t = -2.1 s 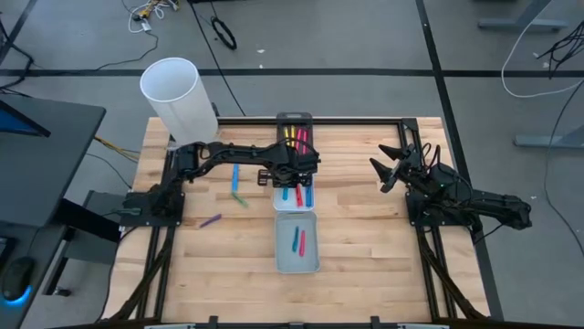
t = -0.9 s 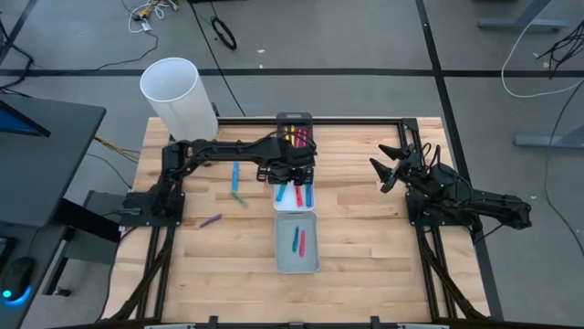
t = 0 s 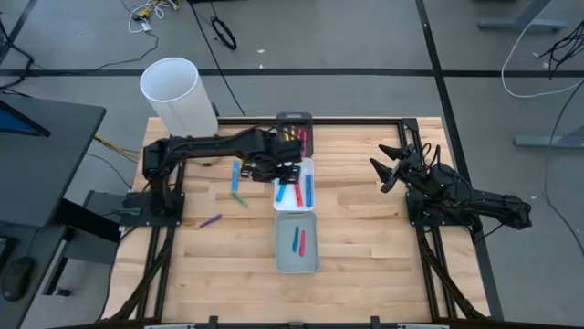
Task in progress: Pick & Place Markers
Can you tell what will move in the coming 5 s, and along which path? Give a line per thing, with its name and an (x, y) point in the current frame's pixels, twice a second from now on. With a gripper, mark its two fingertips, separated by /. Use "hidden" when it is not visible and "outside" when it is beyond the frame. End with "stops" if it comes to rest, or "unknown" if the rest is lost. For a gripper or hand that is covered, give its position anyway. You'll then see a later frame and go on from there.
robot's left gripper: (270, 181)/(283, 182) (251, 173)/(264, 176) (242, 173)/(255, 175) (230, 180)/(242, 182) (228, 179)/(240, 180) (228, 180)/(240, 181) (232, 186)/(244, 187) (236, 188)/(242, 188) (237, 189)/(241, 189) (236, 192)/(240, 193) (242, 188)/(246, 188)

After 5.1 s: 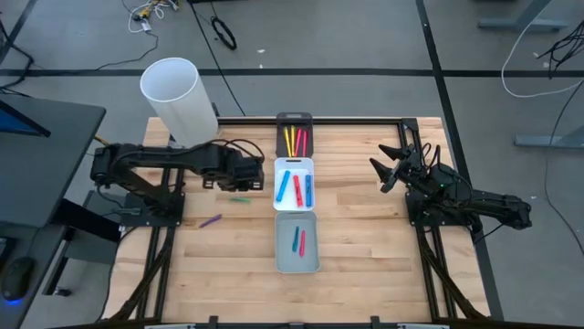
blue marker: (241, 170) hidden hidden hidden hidden hidden hidden hidden (292, 186) stops
robot's left gripper: (240, 186)/(244, 186) (244, 185)/(248, 185) (262, 179)/(266, 179) (282, 176)/(286, 176) (281, 184)/(286, 184) (284, 191)/(289, 191) (288, 195)/(293, 195) (289, 193)/(299, 194) (289, 190)/(301, 193) (296, 181)/(305, 189) (291, 192)/(298, 203)

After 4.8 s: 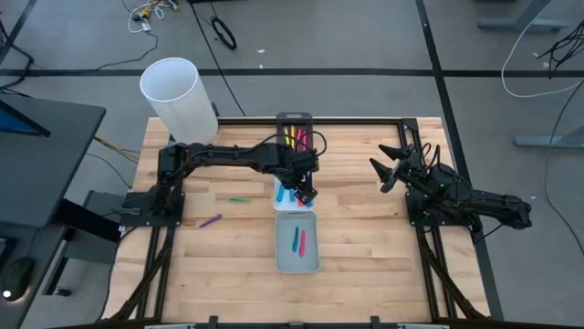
robot's left gripper: (298, 185)/(306, 194) (260, 195)/(263, 209) (224, 202)/(228, 217) (215, 199)/(220, 212) (209, 203)/(214, 215) (206, 212)/(212, 223) (212, 218)/(217, 228) (207, 219)/(213, 230) (208, 219)/(212, 229) (209, 221)/(210, 223) (220, 218)/(221, 220)

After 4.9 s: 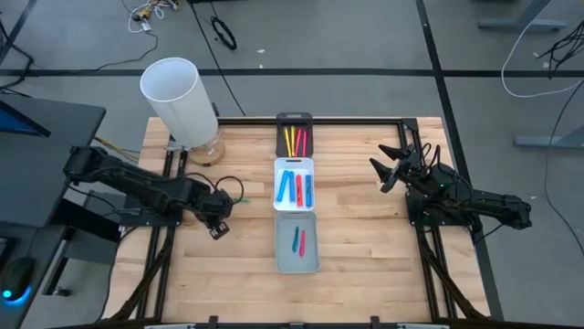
robot's left gripper: (218, 220)/(220, 222) (225, 214)/(227, 216) (235, 225)/(237, 225) (248, 241)/(250, 242) (274, 247)/(276, 247) (293, 243)/(295, 243) (290, 240)/(293, 240) (291, 243)/(293, 244) (289, 243)/(294, 243) (286, 244)/(296, 246) (301, 238)/(313, 247)

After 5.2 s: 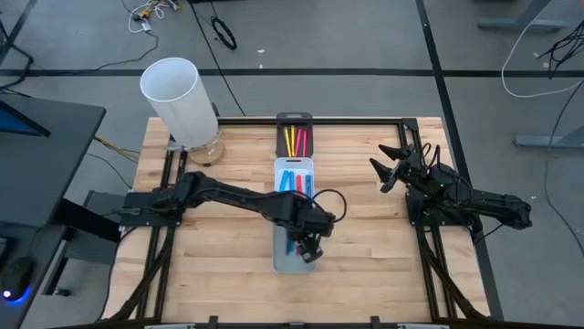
robot's left gripper: (301, 234)/(309, 246) (284, 234)/(282, 250) (283, 211)/(278, 226) (258, 211)/(252, 224) (247, 194)/(240, 207) (236, 185)/(231, 197) (237, 188)/(232, 200) (238, 192)/(234, 203) (241, 195)/(237, 206) (240, 201)/(239, 203) (242, 199)/(242, 201)

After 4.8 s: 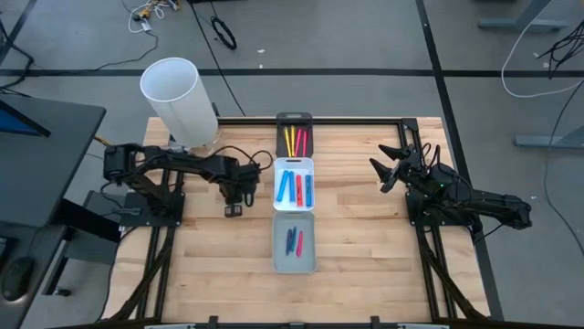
robot's left gripper: (239, 199)/(239, 201) (247, 202)/(248, 203) (238, 202)/(239, 203) (218, 203)/(220, 204) (233, 221)/(236, 221) (268, 231)/(270, 231) (279, 233)/(282, 233) (285, 240)/(287, 240) (286, 246)/(288, 245) stops

